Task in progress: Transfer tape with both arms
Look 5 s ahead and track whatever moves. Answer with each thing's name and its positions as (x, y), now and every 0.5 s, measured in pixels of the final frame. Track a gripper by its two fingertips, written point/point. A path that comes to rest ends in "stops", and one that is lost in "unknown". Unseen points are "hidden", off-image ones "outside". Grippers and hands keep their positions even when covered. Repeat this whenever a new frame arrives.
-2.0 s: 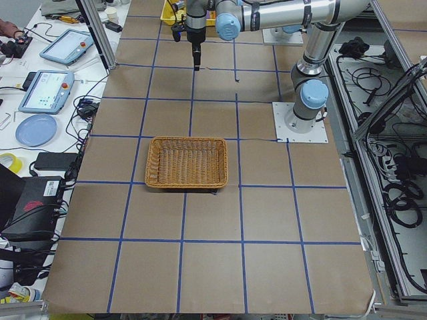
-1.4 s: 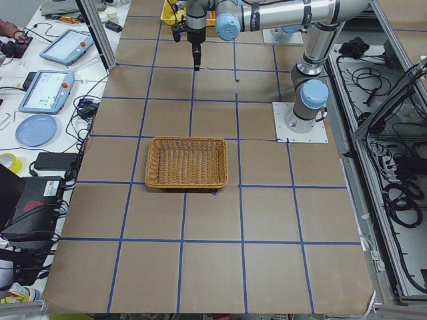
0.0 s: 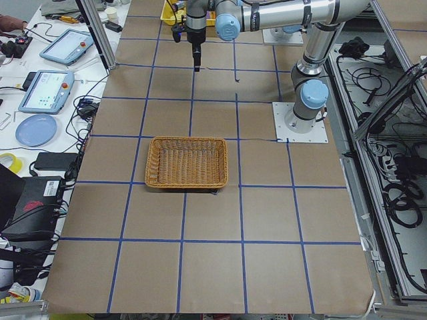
yellow tape roll: hidden hidden hidden hidden hidden hidden hidden hidden hidden (179, 9) (175, 21)
robot's right gripper: outside outside outside outside outside outside (195, 5)/(190, 0) (195, 6)/(193, 4) outside outside (170, 13)/(169, 11)

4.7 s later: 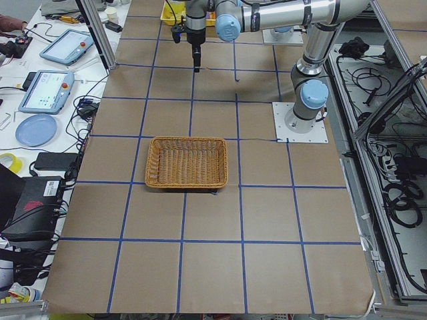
yellow tape roll: (179, 9) (171, 30) (172, 43) (173, 54) (175, 65) stops
robot's left gripper: (197, 73)/(196, 60) (197, 72)/(196, 60) (197, 72)/(196, 60) (197, 73)/(196, 60) (197, 72)/(196, 60) (197, 72)/(195, 60) (191, 70)/(190, 57) (171, 71)/(170, 56) (167, 74)/(168, 59) (170, 75)/(172, 62) (172, 75)/(175, 63)
robot's right gripper: outside (171, 25)/(170, 23) (175, 47)/(175, 45) (175, 57)/(175, 55) (175, 59)/(175, 56) (170, 56)/(169, 46) (171, 28)/(171, 17) (192, 1)/outside outside stops

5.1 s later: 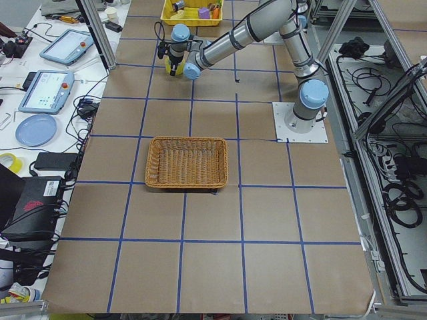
yellow tape roll: (175, 65) (167, 65) (160, 66) (162, 85) (177, 131) (184, 150) (187, 157) (190, 165) stops
robot's left gripper: (173, 75)/(175, 65) (171, 69)/(172, 66) (160, 63)/(160, 60) (153, 93)/(154, 90) (170, 146)/(171, 142) (184, 168)/(185, 164) (187, 170)/(188, 161) (189, 152)/(189, 134) (188, 96)/(186, 80) (190, 62)/(192, 49) (194, 54)/(198, 41)

